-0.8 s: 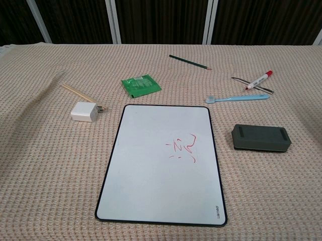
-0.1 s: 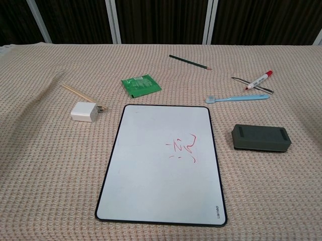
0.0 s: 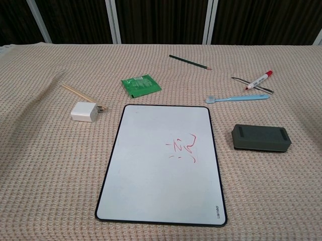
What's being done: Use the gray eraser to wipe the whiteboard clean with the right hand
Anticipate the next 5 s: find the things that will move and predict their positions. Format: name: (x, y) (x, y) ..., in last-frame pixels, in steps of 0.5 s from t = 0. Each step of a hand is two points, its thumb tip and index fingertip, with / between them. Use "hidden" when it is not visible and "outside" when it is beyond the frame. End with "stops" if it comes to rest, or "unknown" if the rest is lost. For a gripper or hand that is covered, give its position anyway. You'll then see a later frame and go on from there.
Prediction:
gray eraser: (261, 138) (261, 138) (261, 138) (261, 138) (261, 138) (261, 138) (260, 138) (248, 124) (209, 115) (189, 122) (185, 136)
right hand: outside outside outside (299, 139)/(272, 91) (271, 146)/(252, 110) (258, 146)/(245, 120) (254, 145)/(245, 125) (242, 130)/(232, 111) (203, 121)/(195, 102) (183, 129)/(176, 110) (179, 145)/(170, 125)

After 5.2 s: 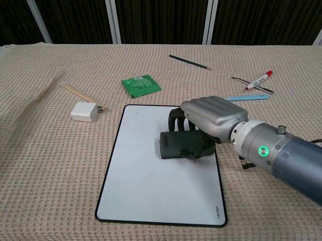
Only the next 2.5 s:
gray eraser: (188, 144) (189, 161) (193, 134) (224, 116) (252, 119) (260, 124)
right hand: (182, 153)/(172, 132) (185, 173)/(172, 149) (188, 143)/(179, 123) (218, 124)/(209, 105) (248, 127)/(236, 108) (263, 136)/(242, 98)

